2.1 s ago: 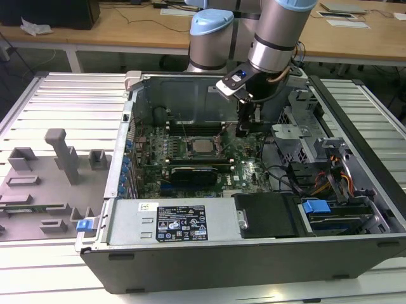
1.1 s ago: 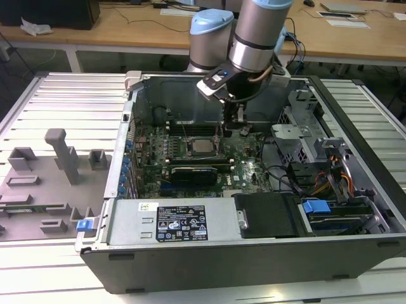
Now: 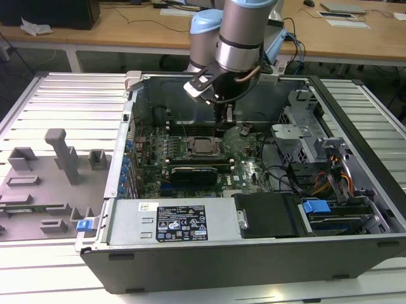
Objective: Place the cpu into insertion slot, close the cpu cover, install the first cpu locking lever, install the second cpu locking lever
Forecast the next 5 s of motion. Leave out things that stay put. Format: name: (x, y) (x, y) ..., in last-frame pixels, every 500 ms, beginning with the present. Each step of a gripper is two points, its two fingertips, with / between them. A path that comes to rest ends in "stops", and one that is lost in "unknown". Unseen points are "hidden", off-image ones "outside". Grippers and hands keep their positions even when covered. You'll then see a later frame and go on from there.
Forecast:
gripper: (218, 137)/(218, 136) (216, 137)/(216, 137) (214, 138)/(214, 138) (205, 140)/(205, 140) stops

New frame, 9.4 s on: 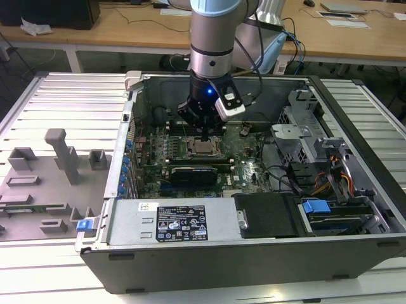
gripper: (205, 140)/(205, 140) (205, 141)/(205, 141) (203, 142)/(203, 142) (202, 143)/(201, 143) (200, 144)/(199, 144) (198, 145)/(198, 145) (196, 145)/(195, 145) stops

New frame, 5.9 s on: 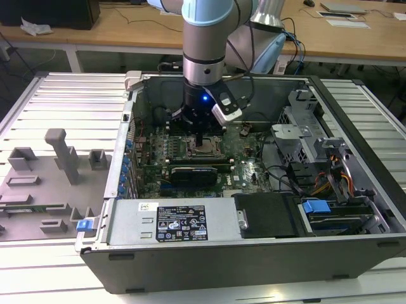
gripper: (200, 144)/(200, 144) (205, 144)/(205, 144) (206, 143)/(205, 143) (206, 140)/(206, 140) (206, 138)/(206, 138) stops

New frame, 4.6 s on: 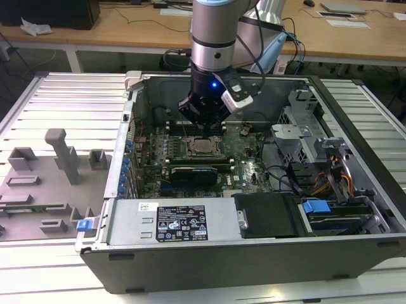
gripper: (206, 136)/(206, 136) (205, 136)/(204, 136) (199, 136)/(199, 136) (193, 136)/(193, 136) (189, 136)/(188, 136) (187, 135)/(187, 135) (188, 131)/(187, 131) (186, 131)/(186, 131) (180, 130)/(179, 130) (178, 125)/(178, 125) (176, 121)/(176, 121)

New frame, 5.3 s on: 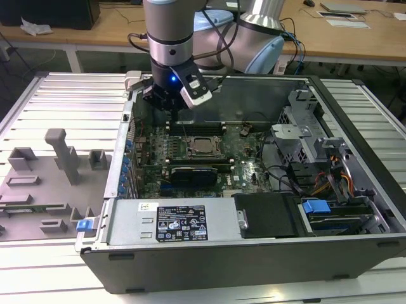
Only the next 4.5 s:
cpu locking lever: (184, 129) (188, 129) (191, 130) (195, 130) (198, 131) stops
gripper: (175, 120)/(175, 120) (179, 120)/(178, 120) (190, 120)/(190, 120) (201, 120)/(200, 120) (202, 120)/(202, 120) (204, 121)/(204, 121) (204, 123)/(203, 123) (204, 125)/(204, 125) stops

